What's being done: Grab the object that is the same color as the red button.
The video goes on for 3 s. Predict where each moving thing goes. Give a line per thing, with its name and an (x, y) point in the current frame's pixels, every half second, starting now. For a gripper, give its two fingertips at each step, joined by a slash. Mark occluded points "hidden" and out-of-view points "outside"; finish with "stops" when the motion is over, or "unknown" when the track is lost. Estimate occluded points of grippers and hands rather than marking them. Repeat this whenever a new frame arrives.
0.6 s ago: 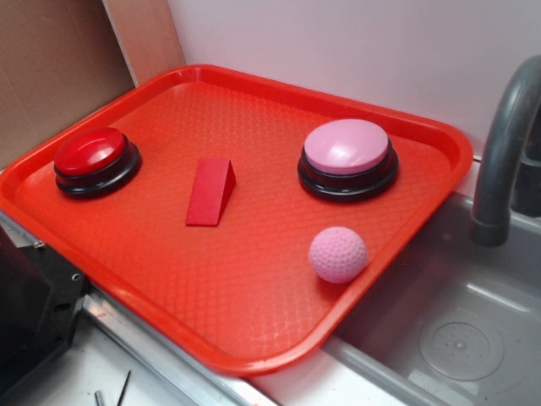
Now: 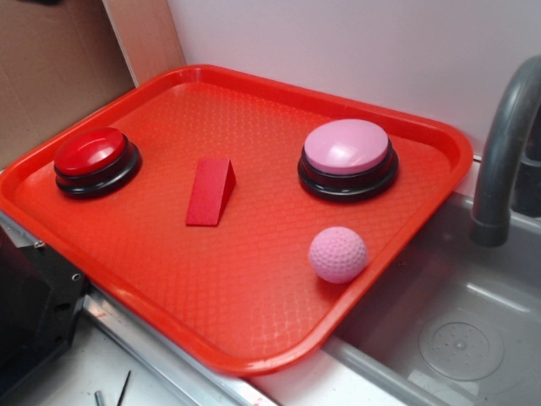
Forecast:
robot's right gripper: outside/(71, 11) (162, 76)/(235, 74) (177, 158)/(241, 151) (184, 169)/(246, 172) (186, 176)/(248, 179) (205, 196)/(266, 200) (214, 196)/(262, 201)

